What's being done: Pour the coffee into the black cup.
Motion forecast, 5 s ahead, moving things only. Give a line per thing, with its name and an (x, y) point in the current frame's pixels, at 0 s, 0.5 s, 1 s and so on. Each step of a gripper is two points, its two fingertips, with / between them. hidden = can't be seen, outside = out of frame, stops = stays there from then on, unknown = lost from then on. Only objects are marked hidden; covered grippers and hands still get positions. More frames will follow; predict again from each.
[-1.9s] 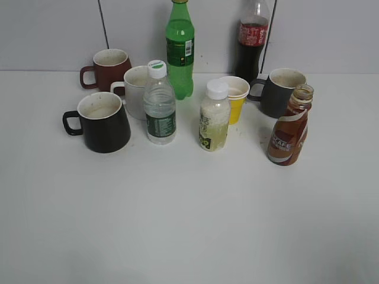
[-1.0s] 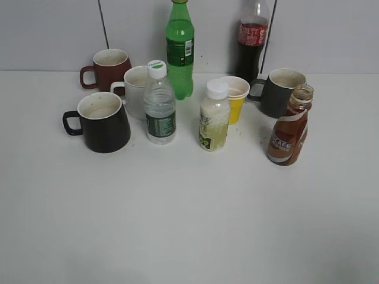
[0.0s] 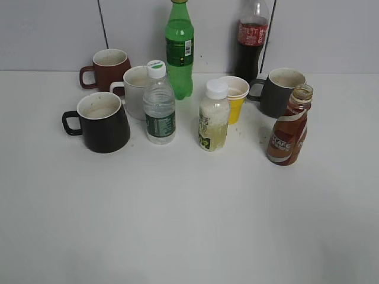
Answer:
black mug: (101, 122) (101, 122) (101, 122) (101, 122) (101, 122) (103, 119) (103, 118) (107, 118) (101, 119) (102, 125) (141, 152)
brown coffee bottle: (290, 128) (290, 128) (290, 128) (290, 128) (290, 128) (290, 128) (290, 128) (290, 128) (290, 128) (289, 126) (280, 117)
robot's left gripper: outside outside outside (34, 134)/(47, 136) (52, 128)/(69, 132) (62, 111)/(78, 115) (71, 106)/(86, 110) (92, 103)/(97, 105) (87, 105)/(89, 106) (79, 102)/(81, 103) (132, 124)/(134, 125)
robot's right gripper: outside outside outside (341, 119)/(377, 116) (321, 162)/(355, 156) (320, 164)/(353, 158) (320, 164)/(354, 158) (306, 156)/(338, 148) (279, 144)/(307, 134) (267, 140)/(288, 132) (259, 125)/(279, 113)

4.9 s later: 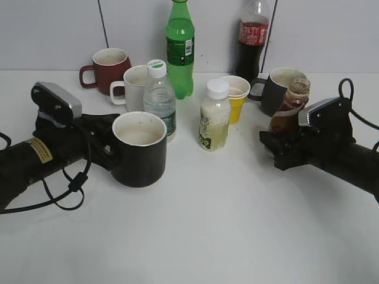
black mug: (136, 149) (167, 168) (179, 172) (184, 172) (184, 169) (184, 167) (184, 167) (184, 167) (174, 148) (109, 124) (88, 121)
brown coffee bottle: (286, 121) (246, 96) (234, 98) (228, 98) (225, 93) (225, 91) (227, 89) (231, 81) (244, 67) (283, 90) (305, 112)
robot's left gripper: (125, 121)/(126, 122) (158, 135)/(160, 137) (169, 138)/(171, 139) (175, 137)/(176, 138) (175, 130)/(176, 132) (175, 130)/(176, 132) (175, 130)/(176, 132) (175, 130)/(176, 132) (164, 115)/(166, 116) (82, 104)/(84, 104) (58, 108)/(61, 108)
robot's right gripper: (262, 134)/(281, 124) (224, 109)/(242, 85) (211, 113)/(223, 83) (215, 102)/(223, 71) (216, 95)/(222, 65) (218, 89)/(223, 59) (221, 87)/(225, 57) (222, 84)/(232, 53) (224, 78)/(246, 54) (259, 107)/(287, 97) (288, 129)/(315, 123)

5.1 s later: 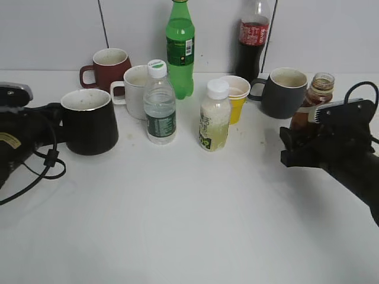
black mug: (86, 121) (95, 118) stops
brown coffee bottle: (308, 115) (305, 114) (301, 106) (290, 116) (287, 121) stops
robot's left gripper: (62, 107)/(64, 107) (73, 107)/(75, 107) (66, 112)/(79, 113) (54, 118)/(69, 120) (25, 82)/(42, 83) outside outside stops
robot's right gripper: (284, 131)/(311, 125) (280, 131)/(306, 124) (278, 122)/(304, 115) (267, 133)/(291, 128) (272, 145)/(305, 140) (317, 134)/(356, 128) outside outside stops

